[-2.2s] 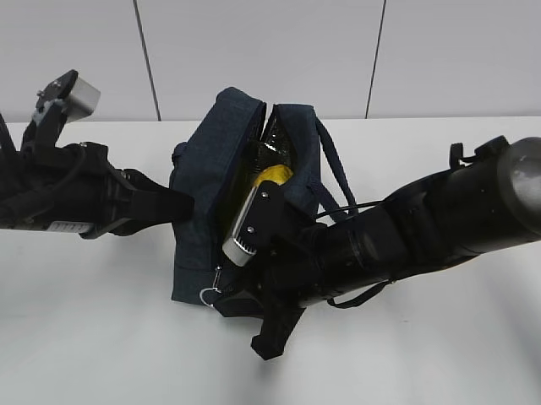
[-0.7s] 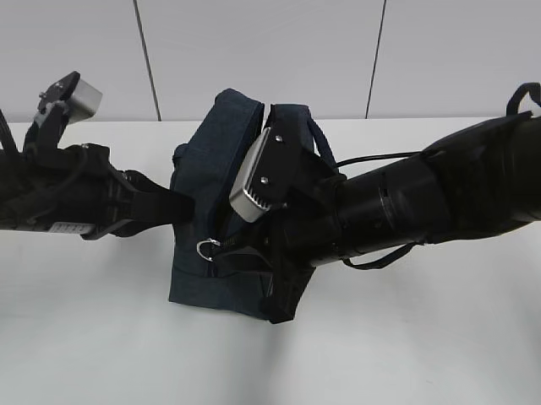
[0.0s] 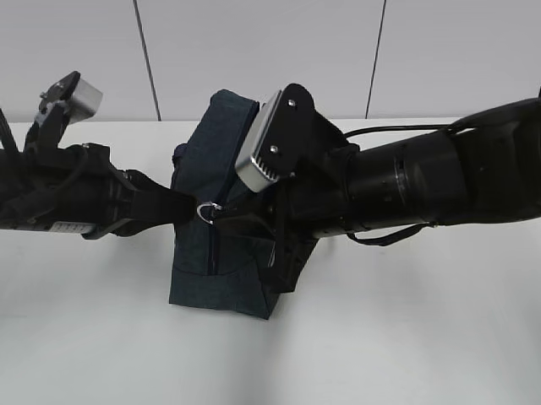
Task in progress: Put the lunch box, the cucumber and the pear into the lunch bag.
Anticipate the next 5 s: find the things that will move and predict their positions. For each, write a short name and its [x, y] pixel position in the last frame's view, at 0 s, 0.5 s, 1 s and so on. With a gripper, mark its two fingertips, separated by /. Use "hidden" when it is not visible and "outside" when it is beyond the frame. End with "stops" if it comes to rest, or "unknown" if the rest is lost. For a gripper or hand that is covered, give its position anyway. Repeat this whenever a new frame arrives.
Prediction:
robot's left gripper: [197, 212]/[197, 212] [197, 212]/[197, 212] [197, 214]/[197, 214] [191, 215]/[203, 216] [191, 217]/[203, 218] [199, 221]/[200, 221] [204, 232]/[204, 232] [204, 229]/[204, 229] [206, 232]/[206, 232] [205, 232]/[205, 233] [201, 238]/[201, 238]
robot's right gripper: [218, 220]/[218, 220] [222, 204]/[222, 204] [220, 197]/[220, 197] [219, 189]/[219, 189] [218, 185]/[218, 185] [215, 176]/[215, 176] [213, 175]/[213, 175] [214, 148]/[214, 148] [218, 122]/[218, 122] [220, 119]/[220, 119] [208, 119]/[208, 119]

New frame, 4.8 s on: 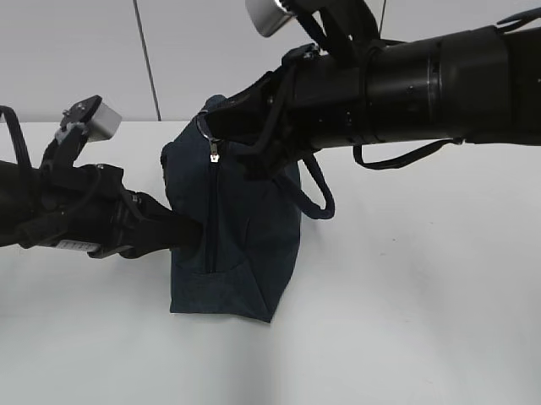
robot's right gripper: [212, 116]/[212, 116] [221, 113]/[221, 113] [233, 97]/[233, 97] [238, 79]/[238, 79] [248, 75]/[248, 75] [255, 68]/[255, 68] [263, 84]/[263, 84] [282, 86]/[282, 86] [281, 82]/[281, 82] [299, 89]/[299, 89] [297, 120]/[297, 120]

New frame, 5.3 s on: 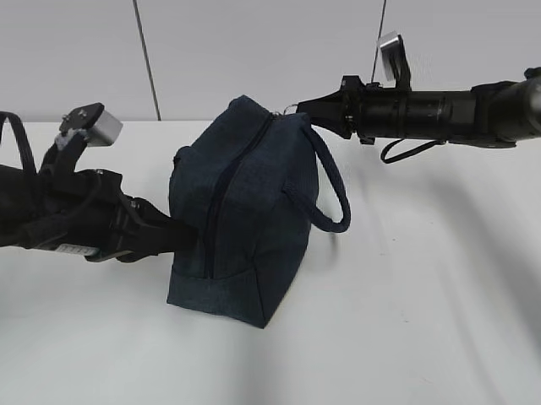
robot's left gripper: [197, 240]/[197, 240] [185, 210]/[203, 212] [144, 89]/[169, 89] [173, 43]/[198, 40] [204, 59]/[227, 58] [221, 79]/[242, 78] [219, 103]/[238, 102] [227, 108]/[236, 107] [239, 114]/[241, 114] [239, 114]/[241, 114] [238, 106]/[239, 106]
robot's right gripper: [299, 115]/[299, 115] [296, 106]/[296, 106] [296, 106]/[296, 106] [296, 106]/[296, 106] [296, 106]/[296, 106] [296, 106]/[296, 106] [296, 106]/[296, 106] [296, 106]/[296, 106] [296, 106]/[296, 106] [305, 104]/[305, 104] [305, 111]/[305, 111]

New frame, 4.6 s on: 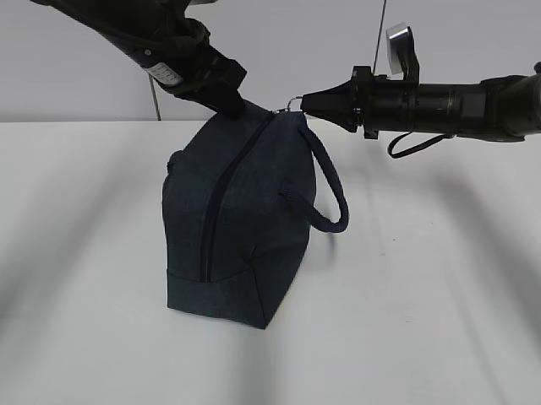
dark blue lunch bag: [238, 212] [239, 211] [240, 210] [241, 209] [233, 207] [229, 206] [227, 205] [221, 195] [221, 193] [217, 193] [212, 193]
robot's left gripper: [240, 114]/[241, 114] [238, 106]/[239, 106] [237, 106]/[239, 106] [241, 99]/[242, 99] [242, 89]/[243, 90] [242, 88]/[243, 88] [242, 89]/[243, 90] [242, 82]/[243, 82] [241, 84]/[249, 85] [230, 74]/[259, 80] [166, 62]/[198, 62]
robot's right gripper: [306, 104]/[306, 104] [305, 112]/[305, 112] [303, 124]/[303, 124] [302, 138]/[302, 138] [304, 146]/[304, 146] [305, 155]/[305, 155] [305, 157]/[305, 158] [306, 160]/[316, 171] [313, 130]/[325, 135] [343, 94]/[359, 93] [395, 80]/[417, 79]

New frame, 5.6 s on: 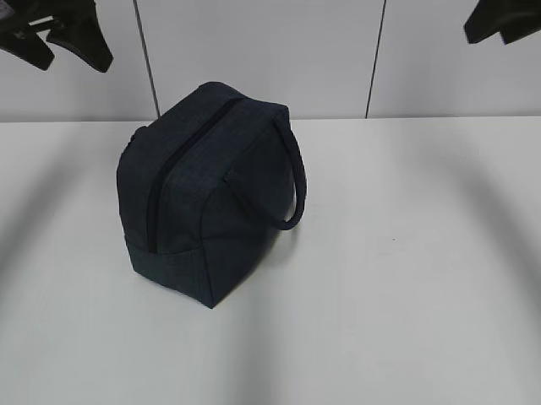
robot's left gripper: [60, 65]/[101, 64] outside outside stops
robot's right gripper: [472, 33]/[503, 33] outside outside stops

